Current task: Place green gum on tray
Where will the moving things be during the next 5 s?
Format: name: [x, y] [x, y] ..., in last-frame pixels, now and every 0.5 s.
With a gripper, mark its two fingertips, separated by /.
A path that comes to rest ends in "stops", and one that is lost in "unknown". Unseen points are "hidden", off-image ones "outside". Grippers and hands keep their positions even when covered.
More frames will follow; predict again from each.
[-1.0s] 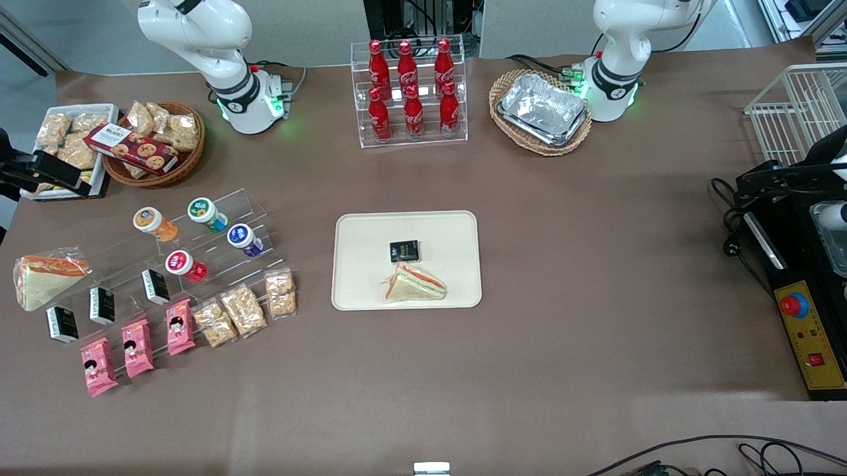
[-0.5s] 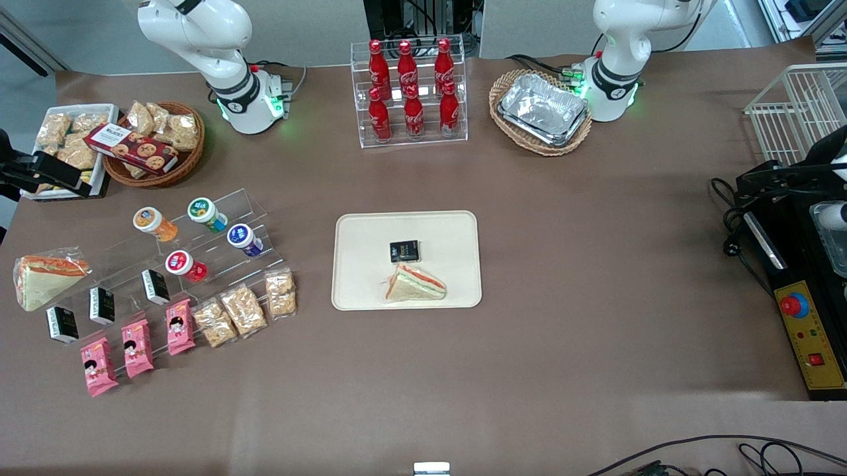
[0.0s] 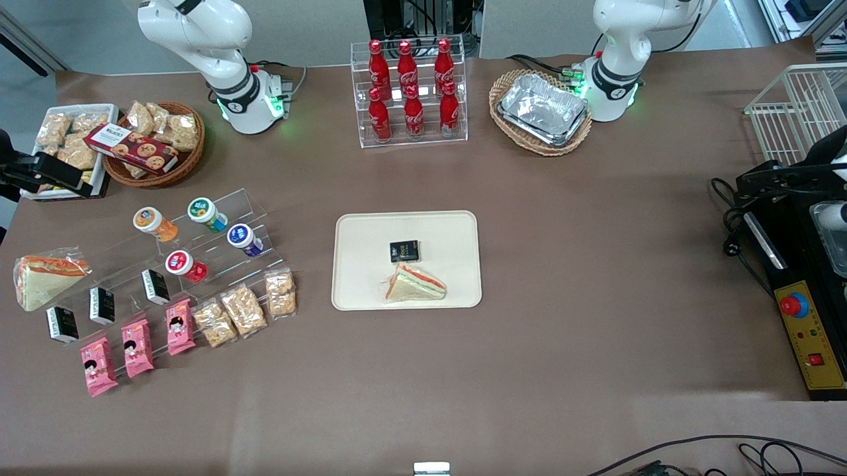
green gum bottle: [206, 214] [206, 214] [206, 214] [206, 214] [206, 214] [206, 214] [209, 215] [212, 217] [211, 216] [199, 211] [179, 198]
gripper: [44, 188]/[91, 192] [46, 187]/[93, 191] [50, 184]/[97, 187] [104, 187]/[148, 187] [156, 193]/[195, 193] [177, 209]/[214, 209] [194, 215]/[230, 215] [200, 216]/[228, 216] [204, 216]/[226, 216] [190, 209]/[214, 209] [158, 193]/[184, 192]

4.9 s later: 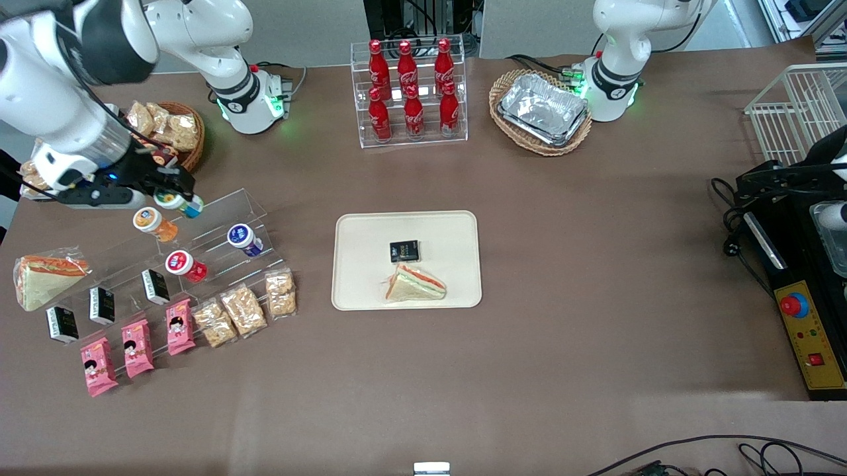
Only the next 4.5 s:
green gum bottle: [179, 201] [182, 190] [283, 191] [334, 223] [348, 232] stops
gripper: [167, 199]/[192, 199] [172, 186]/[198, 186] [277, 183]/[302, 186] [323, 215]/[346, 219] [340, 227]/[361, 230] [348, 234]/[368, 236] [341, 235]/[371, 239] [293, 252]/[328, 258] [244, 244]/[282, 249] [143, 226]/[185, 229]

